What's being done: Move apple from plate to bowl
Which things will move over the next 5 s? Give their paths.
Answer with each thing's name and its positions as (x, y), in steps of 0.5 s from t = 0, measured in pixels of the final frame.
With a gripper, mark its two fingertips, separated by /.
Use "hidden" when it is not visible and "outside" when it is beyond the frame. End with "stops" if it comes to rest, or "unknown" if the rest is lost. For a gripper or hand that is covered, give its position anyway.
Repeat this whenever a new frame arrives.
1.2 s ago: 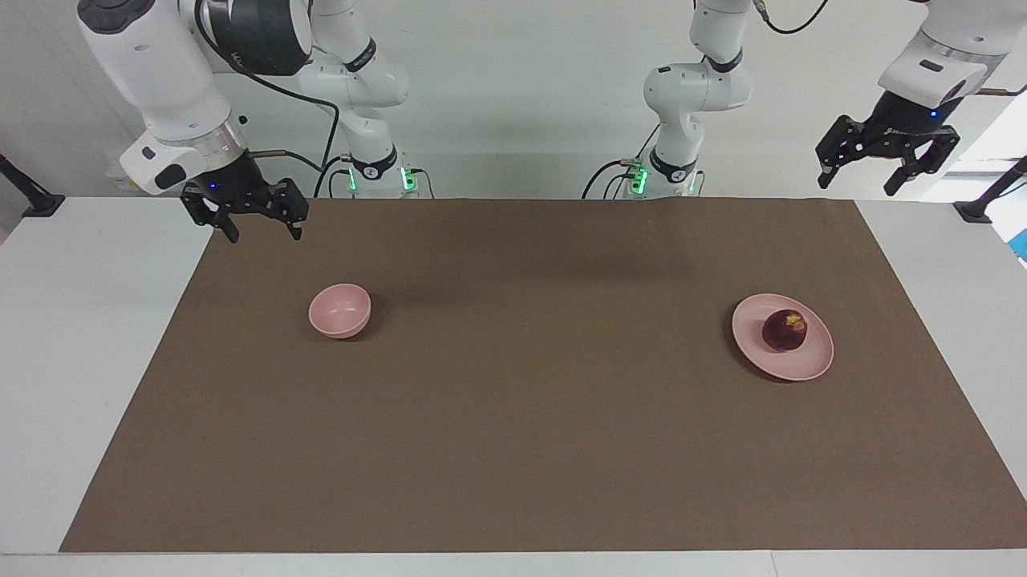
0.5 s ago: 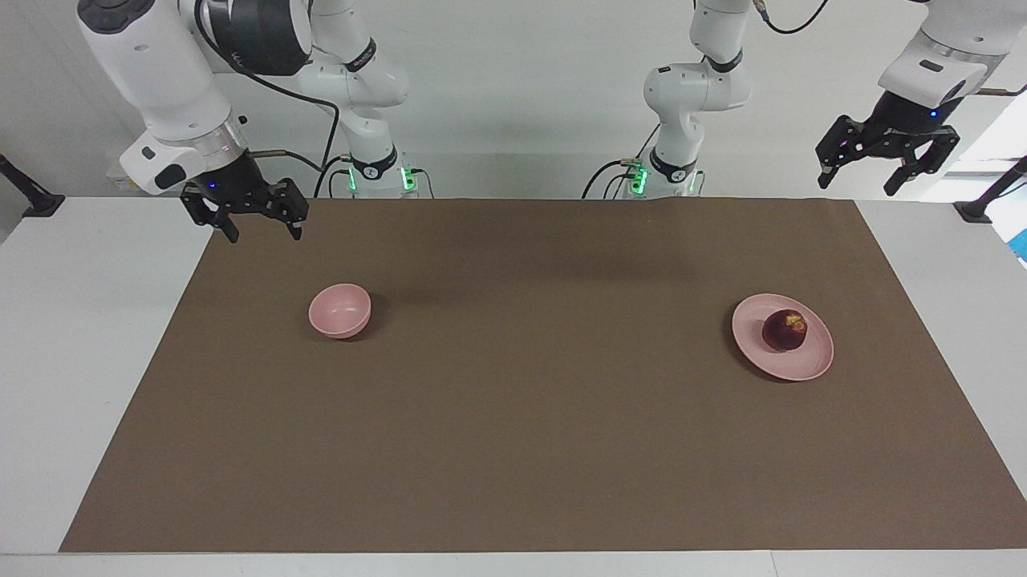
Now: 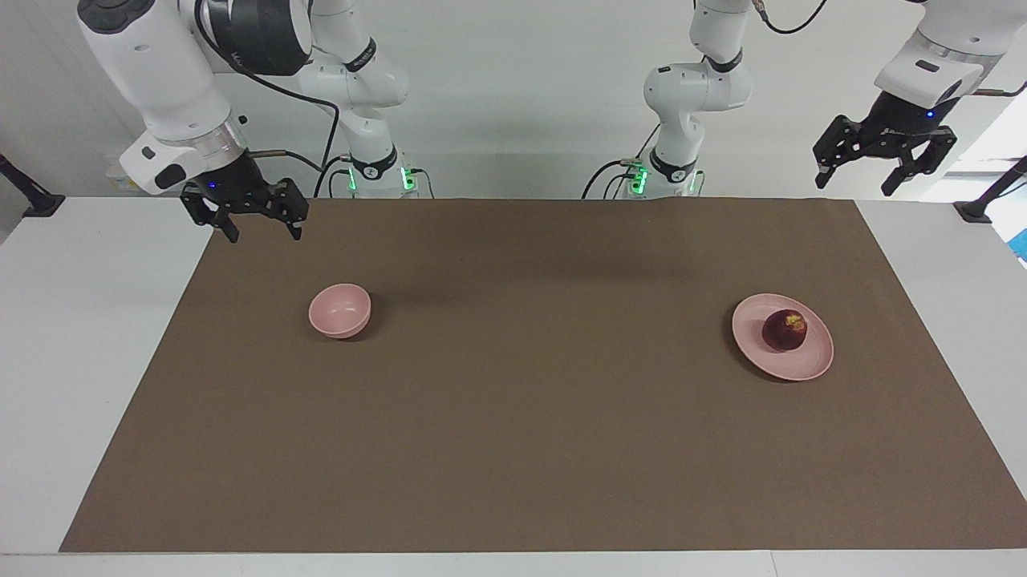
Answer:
dark red apple: (785, 330) (785, 330) (785, 330) (785, 330) (785, 330) (785, 330) (784, 328) (761, 304) (680, 289) (631, 282) (598, 274)
robot's left gripper: (823, 184)/(885, 190) (812, 199)/(872, 206) (794, 242)/(850, 248) (791, 275)/(843, 281) (778, 319)/(825, 323) (771, 338)/(811, 338) (774, 337)/(802, 337) (759, 308)/(788, 311) (670, 290)/(696, 294) (628, 290)/(654, 292) (585, 278)/(610, 280)
robot's right gripper: (237, 238)/(296, 235) (237, 238)/(296, 235) (237, 238)/(296, 235) (237, 238)/(296, 235) (247, 243)/(304, 240) (306, 277)/(357, 273) (375, 291)/(419, 293) (451, 277)/(487, 289) (509, 269)/(532, 294) (551, 261)/(566, 293) (562, 260)/(577, 292)

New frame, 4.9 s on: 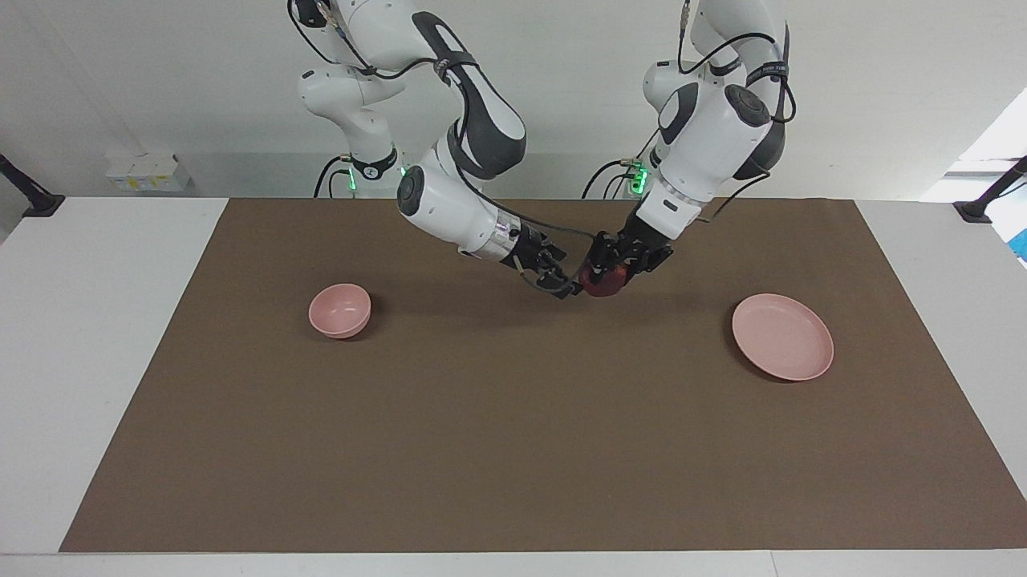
dark red apple: (602, 277) (584, 265) (584, 266) (576, 267) (545, 274) (494, 286) (408, 303) (344, 304) stops
robot's left gripper: (593, 281)/(619, 283) (564, 270)/(590, 273) (566, 272)/(592, 275) (560, 265)/(600, 269) (568, 245)/(610, 250) (658, 273)/(705, 277) (723, 256)/(777, 262) (777, 203)/(836, 210) (808, 194)/(865, 201) (818, 188)/(878, 193) (820, 184)/(881, 189)
robot's right gripper: (562, 259)/(578, 290) (572, 255)/(585, 288) (575, 259)/(586, 286) (569, 262)/(581, 287) (534, 280)/(548, 303) (486, 287)/(508, 303) (394, 308)/(424, 317) (335, 305)/(367, 309) (324, 315)/(355, 320) (298, 309)/(343, 315) (265, 292)/(318, 294)

